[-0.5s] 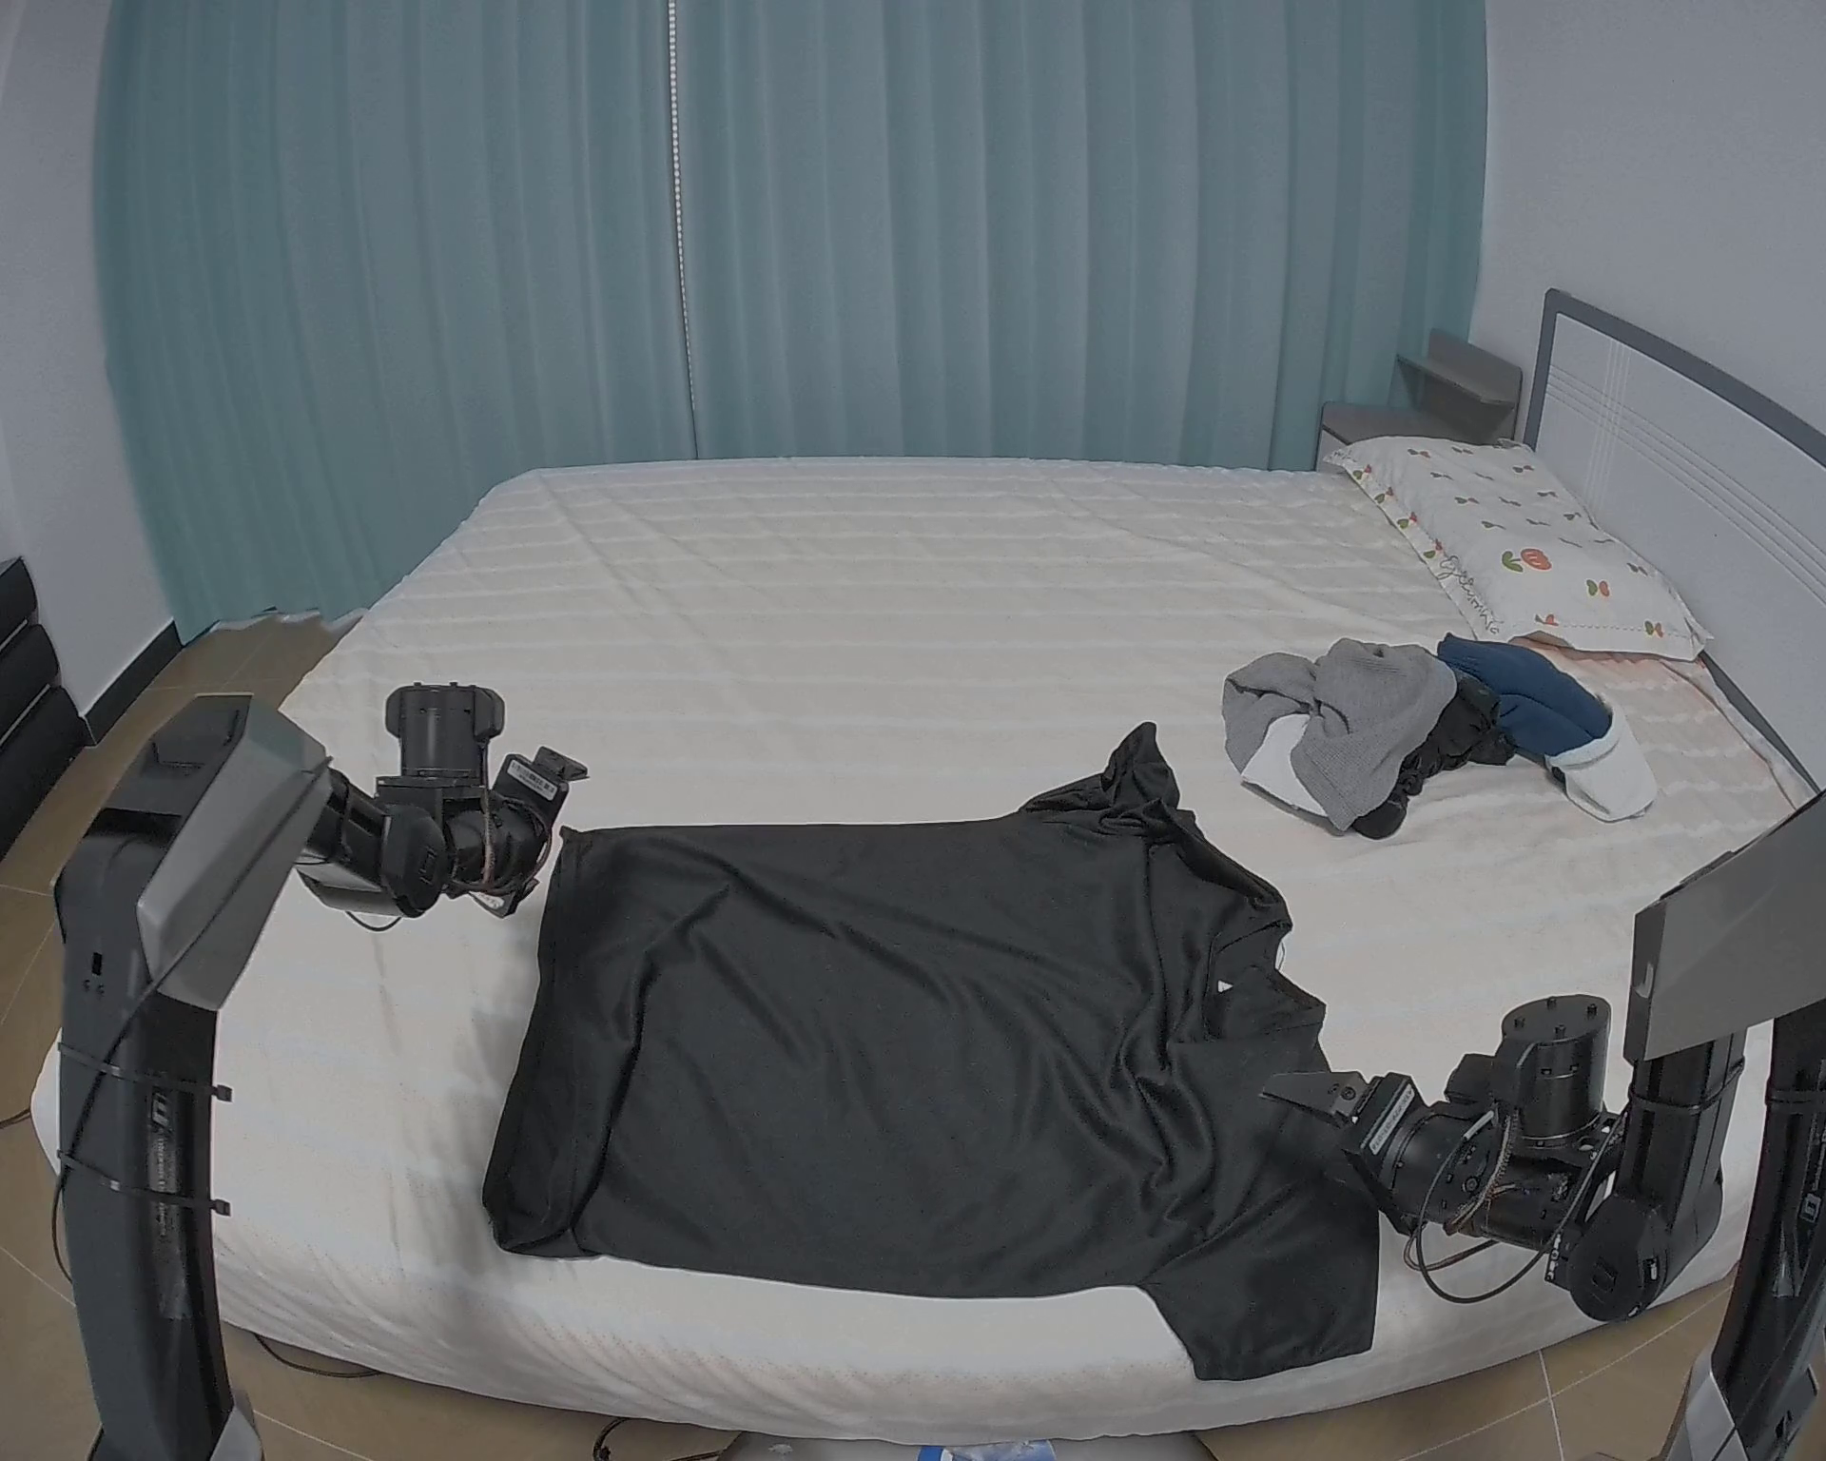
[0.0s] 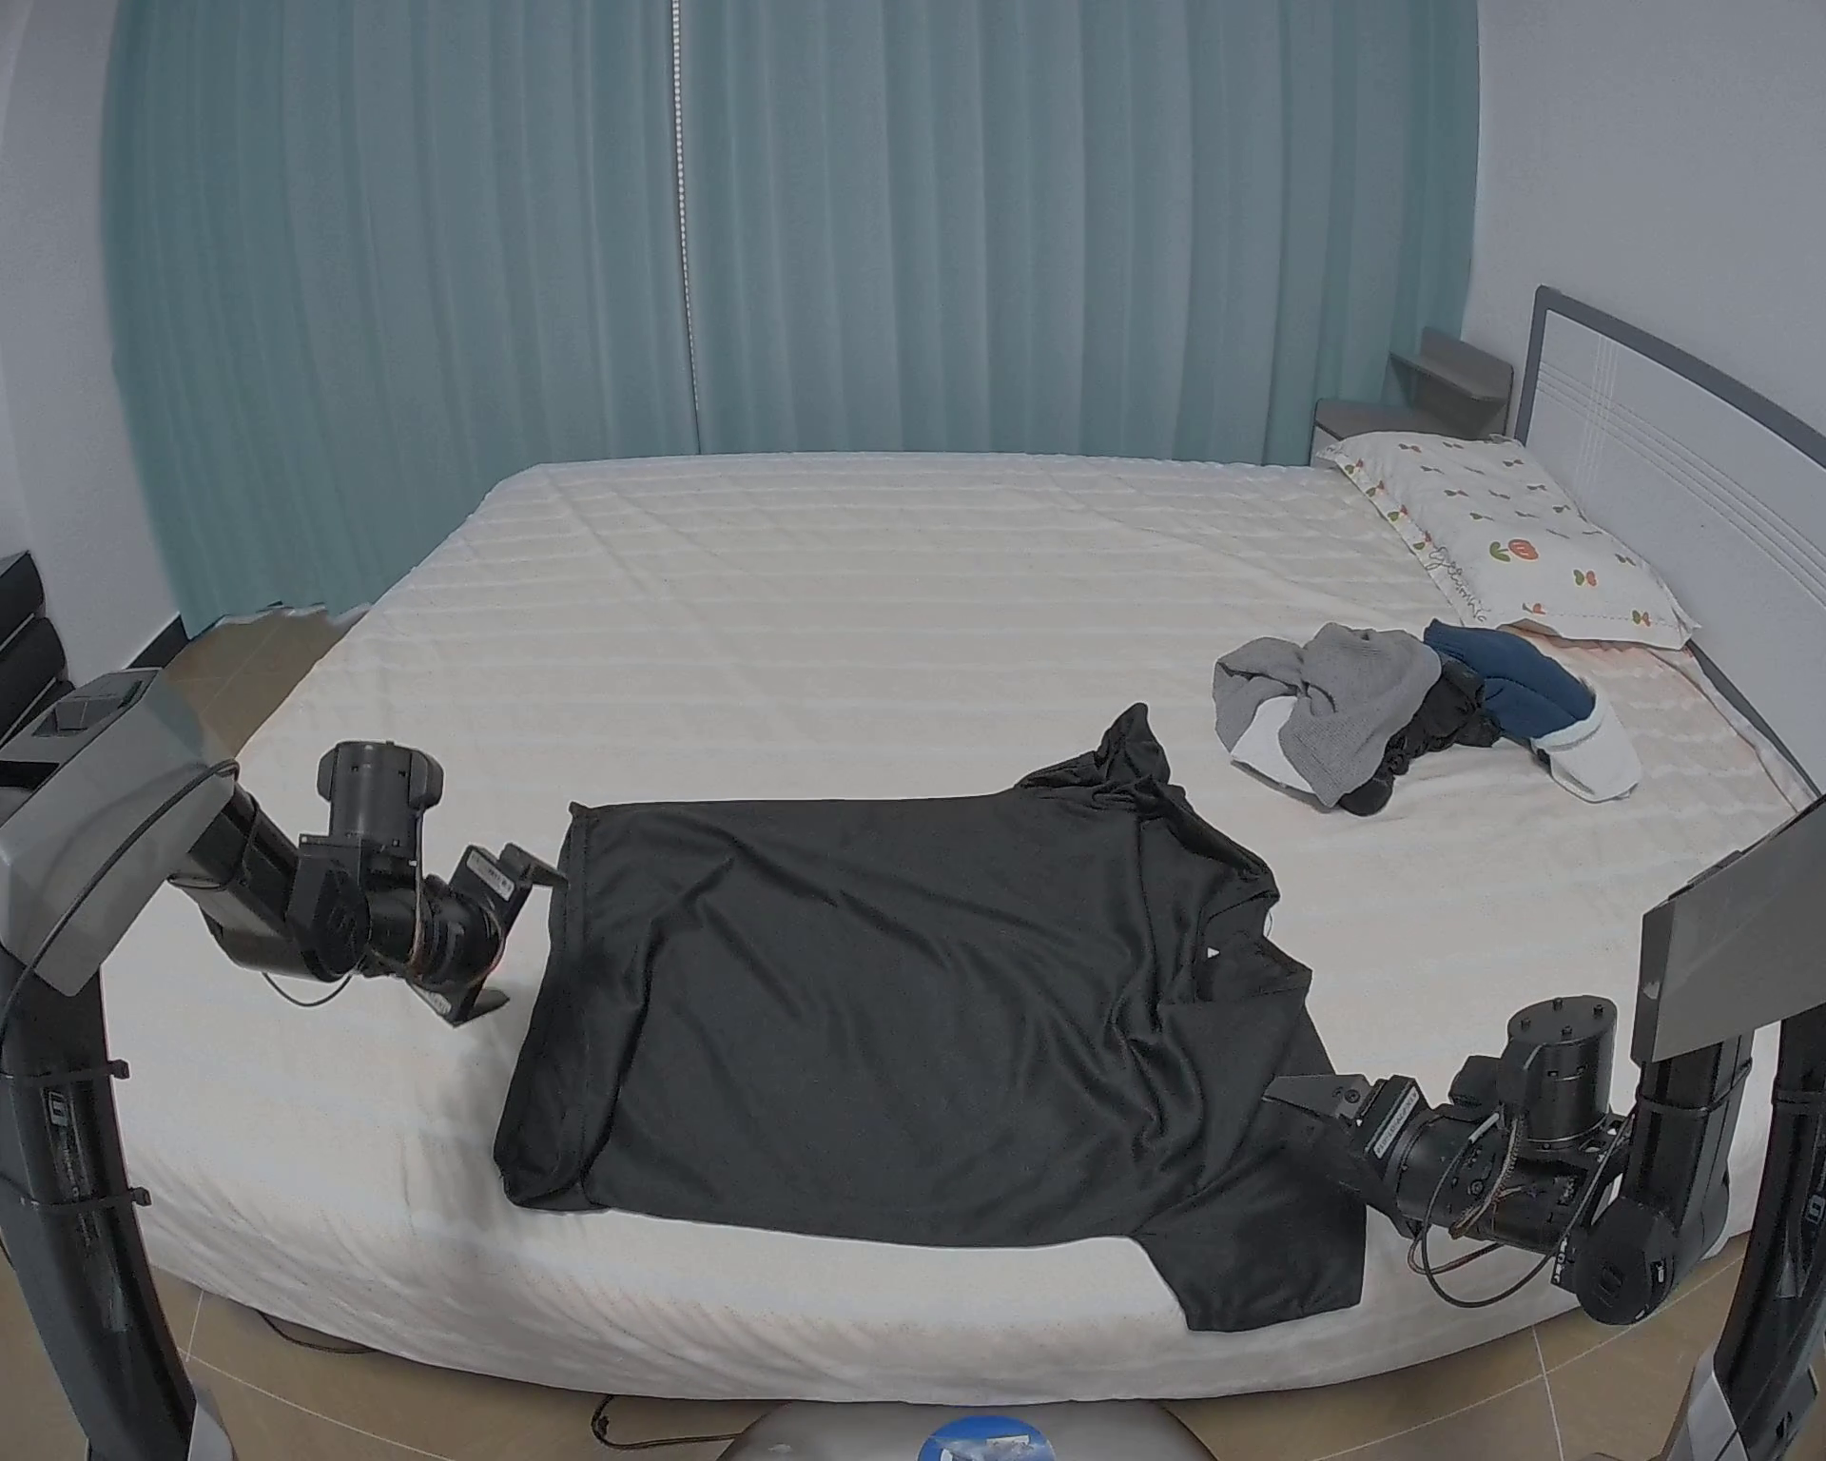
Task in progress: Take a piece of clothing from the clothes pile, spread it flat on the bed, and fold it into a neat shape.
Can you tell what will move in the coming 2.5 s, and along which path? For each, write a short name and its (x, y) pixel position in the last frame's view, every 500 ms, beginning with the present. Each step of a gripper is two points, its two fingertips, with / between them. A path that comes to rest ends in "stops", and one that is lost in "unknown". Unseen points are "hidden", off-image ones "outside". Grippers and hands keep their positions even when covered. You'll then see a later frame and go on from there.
robot's left gripper: (507, 992)/(564, 885) (519, 1089)/(594, 995) (530, 1086)/(608, 998) (531, 1114)/(616, 1041) (538, 1114)/(543, 1111) (514, 1103)/(521, 1098)

